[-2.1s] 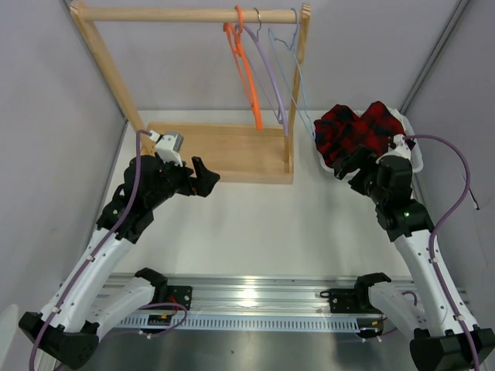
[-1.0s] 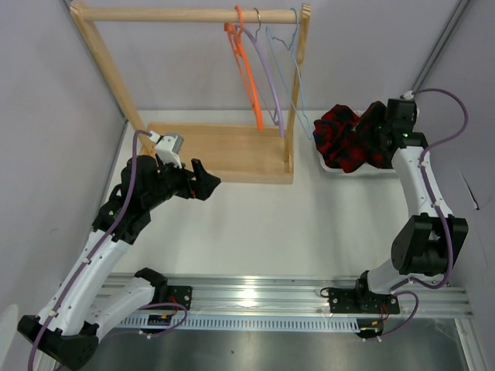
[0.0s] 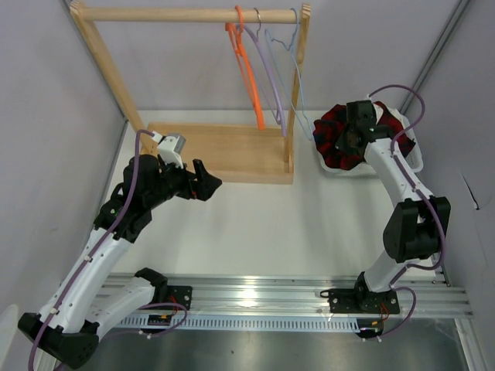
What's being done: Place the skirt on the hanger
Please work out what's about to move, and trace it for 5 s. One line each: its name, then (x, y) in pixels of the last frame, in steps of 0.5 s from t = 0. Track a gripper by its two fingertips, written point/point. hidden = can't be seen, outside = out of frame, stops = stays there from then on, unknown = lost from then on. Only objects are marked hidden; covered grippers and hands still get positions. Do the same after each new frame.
red and black plaid skirt: (358, 135) (366, 131) (373, 127) (356, 151) (341, 173) (335, 181) (335, 176) (325, 176) (316, 176) (281, 201) (268, 213)
robot's left gripper: (197, 175)/(220, 180) (199, 176)/(222, 181) (200, 174)/(223, 180) (200, 174)/(223, 179) (208, 185)/(229, 191) (244, 201)/(265, 210) (272, 191)/(292, 203) (285, 188)/(300, 197) (288, 185)/(288, 185) (252, 193)/(252, 193) (239, 198)/(239, 198)
robot's right gripper: (344, 149)/(344, 149) (372, 100)/(372, 100) (394, 76)/(394, 76) (398, 67)/(398, 67) (337, 121)/(337, 121) (318, 138)/(318, 138) (328, 120)/(328, 120) (336, 111)/(336, 111) (329, 113)/(329, 113) (284, 133)/(287, 134) (283, 149)/(307, 154)

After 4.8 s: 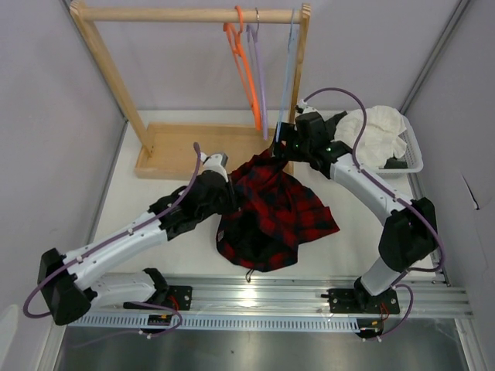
red and black plaid skirt: (269, 215) (265, 210) (265, 209) (265, 209) (254, 196) (258, 196) stops
purple plastic hanger: (258, 73) (256, 73) (254, 73) (251, 72) stops
orange plastic hanger: (243, 64) (242, 65) (238, 66) (234, 65) stops
robot's left gripper: (243, 198)/(243, 198) (232, 186)/(232, 186) (235, 179)/(235, 179) (235, 179)/(235, 179) (216, 184)/(216, 184) (207, 201)/(207, 201) (207, 198)/(215, 191) (204, 181)/(221, 173) (201, 187)/(222, 189) (191, 196)/(212, 202) (199, 188)/(210, 192)
robot's right gripper: (271, 150)/(293, 153) (297, 172)/(319, 178) (268, 250)/(291, 248) (267, 264)/(285, 264) (297, 223)/(297, 223) (306, 176)/(306, 176) (298, 194)/(298, 194) (289, 197)/(291, 197) (288, 190)/(289, 190) stops

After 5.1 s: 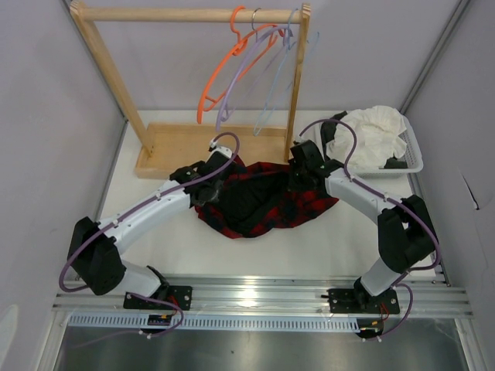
purple plastic hanger: (250, 70) (246, 70) (250, 70) (253, 73) (256, 74) (260, 74) (265, 73) (268, 75) (272, 79) (272, 79) (267, 73)
orange plastic hanger: (234, 63) (230, 61) (234, 63) (237, 66) (241, 66) stops
light blue wire hanger: (285, 74) (285, 74) (285, 74) (285, 74) (286, 74) (286, 74) (290, 74) (294, 72) (297, 73) (297, 74) (292, 74)
robot's left gripper: (200, 189)/(209, 191) (212, 193)/(212, 193) (234, 200)/(234, 200) (227, 193)/(227, 193) (223, 194)/(223, 194) (223, 196)/(223, 196) (222, 197)/(222, 197) (221, 196)/(221, 196) (208, 198)/(208, 198) (209, 193)/(213, 191) (207, 191)/(216, 188)
robot's right gripper: (289, 188)/(289, 188) (301, 187)/(301, 187) (305, 184)/(305, 184) (295, 184)/(313, 187) (260, 196)/(272, 193) (233, 208)/(242, 205) (231, 201)/(233, 201) (235, 194)/(235, 194) (235, 187)/(235, 187) (232, 186)/(233, 186) (228, 195)/(235, 193)

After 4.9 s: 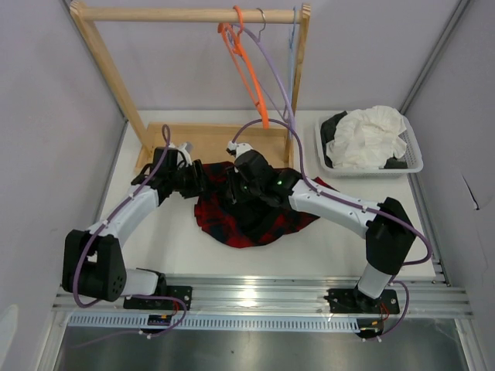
robot's left gripper: (206, 192)/(216, 189) (210, 173)/(220, 171) (210, 155)/(220, 153) (210, 152)/(220, 150) (209, 145)/(219, 144) (208, 145)/(218, 145) (209, 147)/(220, 147) (208, 150)/(219, 149) stops
robot's right gripper: (228, 195)/(235, 192) (232, 200)/(244, 195) (239, 197)/(254, 191) (253, 206)/(268, 200) (285, 140)/(300, 137) (266, 75)/(282, 74) (253, 73)/(271, 72) (256, 80)/(263, 80) (264, 80)/(267, 79) (264, 75)/(268, 75) (274, 68)/(278, 68)

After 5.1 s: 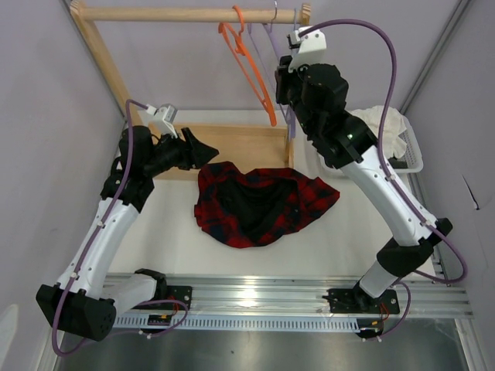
purple plastic hanger: (277, 70) (293, 93) (297, 130) (301, 168) (294, 187) (287, 204) (275, 216) (262, 215) (255, 207) (250, 209) (242, 202)
orange plastic hanger: (247, 64) (245, 64) (242, 65) (242, 64) (240, 64) (237, 64) (231, 62) (234, 63) (230, 61) (231, 62) (234, 63)
robot's left gripper: (207, 150)/(218, 151) (207, 150)/(218, 151) (208, 157)/(218, 156) (207, 161)/(217, 160) (205, 173)/(215, 171) (205, 185)/(214, 183) (219, 165)/(229, 167) (249, 170)/(252, 181) (250, 179)/(251, 191) (251, 188)/(250, 191) (249, 183)/(249, 183)
robot's right gripper: (278, 71)/(282, 70) (300, 99)/(304, 98) (305, 132)/(308, 131) (306, 170)/(309, 169) (312, 200)/(315, 199) (307, 212)/(309, 211) (294, 219)/(296, 218) (282, 217)/(284, 215) (278, 210)/(279, 209) (275, 208)/(276, 206) (286, 186)/(305, 183)

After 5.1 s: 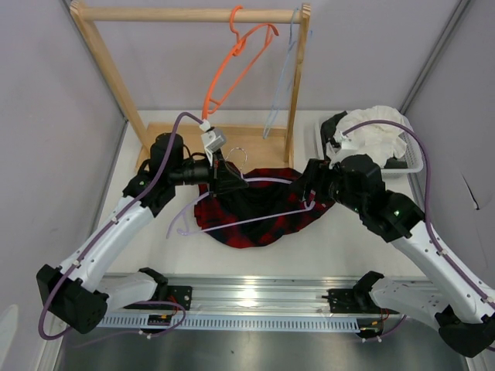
purple plastic hanger: (241, 199) (231, 200) (231, 208) (230, 211) stops
robot's left gripper: (247, 182)/(247, 183) (236, 182)/(236, 183) (240, 192)/(240, 193) (240, 195)/(240, 196) stops
robot's right gripper: (291, 184)/(311, 184) (310, 203)/(317, 205) (305, 220)/(308, 221) (296, 223)/(298, 223) (294, 222)/(296, 222) (294, 224)/(297, 225) (294, 226)/(297, 226) (293, 226)/(296, 226) (290, 226)/(294, 227) (293, 225)/(293, 225) (293, 218)/(293, 218)

